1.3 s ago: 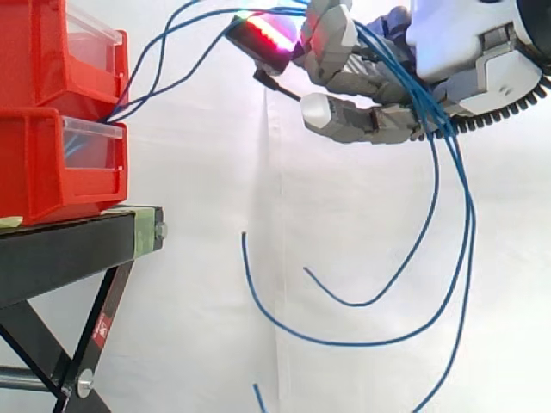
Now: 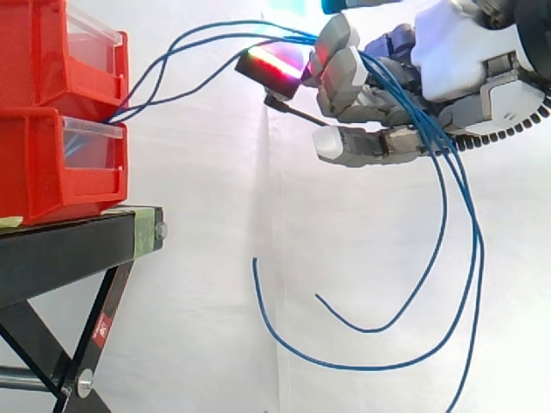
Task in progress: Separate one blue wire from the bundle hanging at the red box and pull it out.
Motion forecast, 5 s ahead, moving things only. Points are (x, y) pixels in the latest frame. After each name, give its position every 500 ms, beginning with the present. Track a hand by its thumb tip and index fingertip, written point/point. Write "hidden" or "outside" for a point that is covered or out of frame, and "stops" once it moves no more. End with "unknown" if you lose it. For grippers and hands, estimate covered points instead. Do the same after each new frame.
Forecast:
blue wire: (455, 161) (451, 152) (450, 158) (453, 160) (444, 166) (421, 188) (424, 192) (424, 200) (425, 209) (427, 213) (431, 224)
blue wire: (411, 105) (406, 96) (404, 100) (403, 106) (394, 127) (364, 182) (258, 230) (194, 246) (189, 250) (198, 248) (195, 250)
blue wire: (444, 142) (447, 140) (443, 138) (439, 139) (413, 145) (364, 160) (283, 210) (227, 236) (219, 237) stops
five-fingered robot hand: (275, 17)/(257, 45) (267, 5)/(250, 33) (267, 8)/(250, 36) (268, 13)/(250, 40) (267, 13)/(248, 40) (266, 14)/(248, 40) (268, 19)/(252, 44) (267, 26)/(255, 50) (263, 33)/(256, 59) (264, 37)/(257, 62) (266, 49)/(260, 72)

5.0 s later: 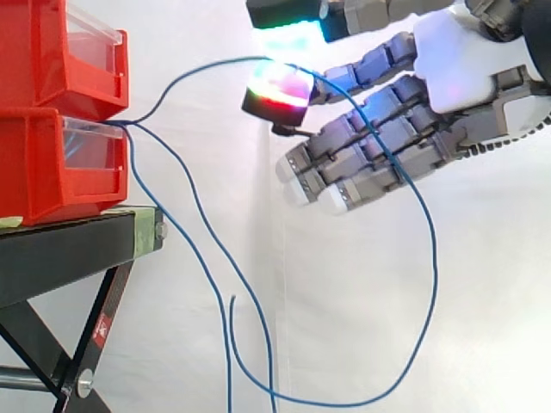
blue wire: (431, 224) (368, 207) (315, 202) (299, 225) (287, 190) (287, 169) stops
blue wire: (195, 250) (153, 258) (120, 263) (126, 261) stops
blue wire: (216, 239) (196, 241) (180, 243) (175, 246) (167, 247) stops
five-fingered robot hand: (266, 49)/(260, 72) (278, 120)/(275, 143) (294, 188)/(291, 210) (307, 221)/(301, 244) (273, 171)/(265, 198) (254, 135)/(244, 163) stops

